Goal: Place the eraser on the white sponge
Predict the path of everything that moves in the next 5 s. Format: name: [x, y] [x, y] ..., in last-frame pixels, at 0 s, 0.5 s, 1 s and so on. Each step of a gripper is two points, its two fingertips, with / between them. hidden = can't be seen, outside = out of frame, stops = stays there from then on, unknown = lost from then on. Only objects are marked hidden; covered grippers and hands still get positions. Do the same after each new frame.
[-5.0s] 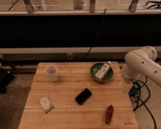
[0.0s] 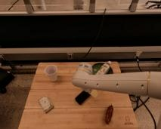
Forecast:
robot's right gripper: [95, 97]/[82, 85] [91, 94]/[84, 88] [87, 92]/[85, 91] [86, 92]/[84, 91] [85, 92]/[84, 91] [84, 91]/[83, 91] [84, 91]/[83, 91] [85, 92]/[81, 90] [89, 96]/[77, 90] [91, 99]/[76, 91] [92, 100]/[77, 92]

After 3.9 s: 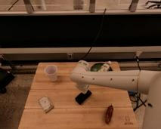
black rectangular eraser: [84, 96] [84, 96] [84, 96] [84, 96] [84, 97] [83, 98] [74, 101] [63, 104] [53, 105] [48, 103] [46, 102]
robot's right gripper: [89, 96]/[78, 90] [91, 99]/[77, 91] [92, 100]/[77, 92] [92, 101]/[77, 93] [88, 100]/[81, 96] [85, 99]/[84, 98] [77, 100]/[76, 99] [66, 103]/[65, 103] [54, 105]/[53, 105] [50, 104]/[48, 104] [45, 103]/[44, 103]

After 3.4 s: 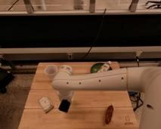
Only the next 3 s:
black rectangular eraser: [66, 103] [54, 105] [49, 104] [46, 103] [44, 102] [45, 102] [46, 102]
robot's right gripper: [67, 102]/[66, 102] [56, 105]/[55, 105] [51, 104]/[49, 104] [46, 103]/[45, 103] [49, 101]/[41, 102] [54, 100]/[36, 102] [55, 100]/[36, 102]

